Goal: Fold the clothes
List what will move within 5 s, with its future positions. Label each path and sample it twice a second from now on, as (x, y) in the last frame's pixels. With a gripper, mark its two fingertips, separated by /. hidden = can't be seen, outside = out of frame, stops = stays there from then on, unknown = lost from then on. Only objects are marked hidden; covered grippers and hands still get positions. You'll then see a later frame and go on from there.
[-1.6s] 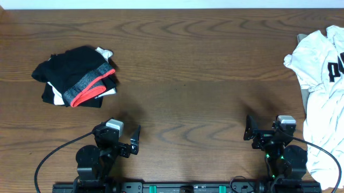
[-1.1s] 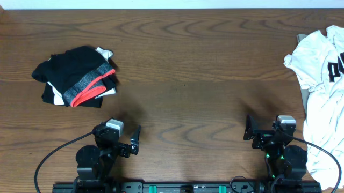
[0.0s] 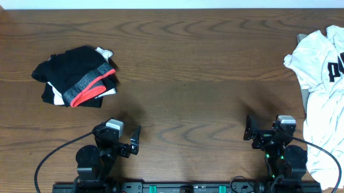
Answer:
white Puma T-shirt: (324, 99) (324, 99) (324, 99) (324, 99) (324, 99) (324, 99) (324, 99) (322, 98) (312, 92) (273, 95) (241, 101)
grey garment: (324, 91) (324, 91) (324, 91) (324, 91) (324, 91) (324, 91) (324, 91) (324, 91) hidden (295, 88) (276, 90)
robot's left gripper: (115, 119)/(140, 128) (115, 118)/(140, 127) (113, 114)/(138, 121) (107, 82)/(134, 84) (105, 73)/(133, 74) (104, 82)/(131, 82) (104, 86)/(132, 85) (104, 88)/(132, 88) (103, 88)/(131, 87) (62, 85)/(96, 78) (50, 88)/(85, 79)
robot's right gripper: (248, 116)/(275, 116) (249, 114)/(276, 115) (242, 113)/(267, 109) (246, 85)/(271, 89) (260, 48)/(283, 55) (289, 58)/(305, 72) (290, 59)/(301, 71) (289, 66)/(289, 66) (259, 35)/(259, 35) (160, 74)/(160, 74) (129, 125)/(135, 114)

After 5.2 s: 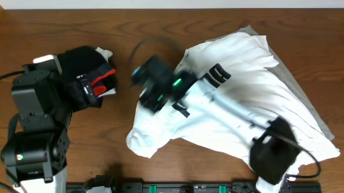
white Puma T-shirt: (232, 103) (232, 103) (232, 103) (232, 103) (234, 102) (268, 87) (277, 83) (275, 85) (254, 94) (241, 100) (235, 101)
grey garment: (269, 91) (269, 91) (269, 91) (269, 91) (271, 90) hidden (310, 72) (310, 72) (314, 82) (318, 98) (318, 103)
robot's left gripper: (49, 88)/(85, 79) (87, 78)/(114, 75) (118, 85)/(142, 82) (128, 87)/(150, 87) (133, 88)/(152, 89) (135, 90)/(154, 91) (165, 84)/(184, 90) (177, 97)/(178, 97) (142, 101)/(142, 101) (131, 101)/(132, 101) (126, 101)/(128, 101)
robot's right gripper: (144, 103)/(155, 90) (248, 51)/(264, 55) (266, 69)/(282, 74) (280, 68)/(294, 72) (287, 78)/(287, 78) (334, 44)/(334, 44) (336, 47)/(336, 47) (335, 48)/(335, 48) outside outside outside

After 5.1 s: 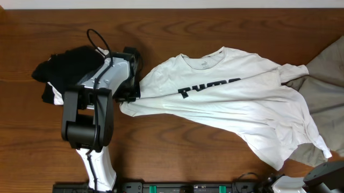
grey garment: (318, 103) (318, 102) (319, 104) (321, 106) (321, 106) (328, 119) (330, 109) (336, 87) (334, 101) stops
robot's left gripper: (124, 101)/(129, 101) (123, 102)/(130, 102) (124, 102)/(131, 102) (124, 102)/(131, 102) (124, 102)/(132, 102) (124, 102)/(132, 102) (124, 102)/(132, 101) (124, 102)/(132, 101) (122, 101)/(132, 100) (130, 85)/(142, 84) (156, 65)/(166, 67)
robot's right gripper: outside (311, 87)/(311, 87) (342, 119)/(342, 119) outside (302, 93)/(314, 107) outside outside outside outside (271, 48)/(287, 53) (238, 69)/(253, 71)

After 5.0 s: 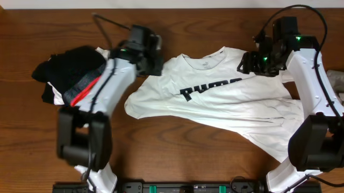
white Puma T-shirt: (232, 99) (232, 99) (220, 93) (198, 82) (198, 82) (198, 82) (228, 69) stops
robot's left gripper: (156, 65)/(166, 67) (172, 70)/(173, 71) (141, 59)/(142, 59) (117, 58)/(122, 58) (103, 41)/(112, 40) (102, 44)/(113, 43) (112, 46)/(125, 46) (115, 62)/(128, 62) (144, 98)/(155, 99) (144, 96)/(144, 96) (128, 82)/(129, 82)
robot's right gripper: (238, 69)/(253, 71) (238, 72)/(251, 75) (238, 72)/(251, 75) (239, 75)/(254, 78) (231, 74)/(245, 74) (243, 70)/(243, 70) (284, 36)/(285, 37) (264, 50)/(281, 58) (241, 70)/(259, 75) (227, 92)/(247, 91) (230, 124)/(248, 121)

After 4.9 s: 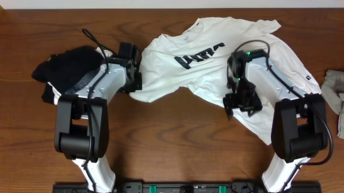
white Puma T-shirt: (230, 69) (230, 69) (230, 69) (229, 67) (228, 66) (228, 66) (228, 66) (229, 68) (213, 75) (186, 85) (158, 101)
robot's left gripper: (131, 85)/(131, 85) (125, 77)/(125, 77) (126, 79)/(126, 78) (126, 79)/(126, 79) (135, 84)/(137, 84) (159, 91)/(166, 92) (159, 91)/(166, 93) (144, 83)/(145, 83) (117, 70)/(118, 70) (94, 67)/(95, 68) (41, 99)/(42, 99)
robot's right gripper: (229, 120)/(248, 118) (239, 137)/(255, 134) (240, 129)/(252, 128) (246, 129)/(246, 129) (251, 106)/(251, 106) (250, 107)/(250, 107) (250, 107)/(250, 107) (258, 106)/(258, 106) (263, 100)/(263, 100) (280, 68)/(280, 68) (336, 55)/(336, 55)

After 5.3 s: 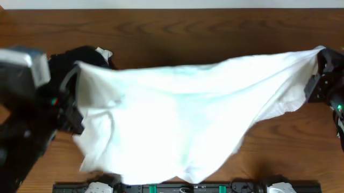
white Puma T-shirt: (180, 112) (199, 95) (175, 100) (179, 118) (193, 96) (193, 104) (192, 109) (193, 107) (196, 104) (209, 95) (209, 95)
robot's left gripper: (78, 66)/(79, 67) (70, 80)/(72, 80) (51, 86)/(52, 87) (41, 100)/(42, 100) (115, 13)/(116, 13) (116, 13)/(132, 14) (115, 26)/(132, 28) (121, 38)/(135, 40) (122, 40)/(136, 42) (140, 38)/(156, 42) (158, 43)/(173, 48)
robot's right gripper: (321, 48)/(321, 48) (338, 49)/(338, 49) outside outside (301, 24)/(301, 24) (274, 21)/(300, 21) (269, 48)/(288, 50) (263, 70)/(263, 70) (268, 51)/(268, 51) (276, 40)/(285, 46) (284, 17)/(295, 23)

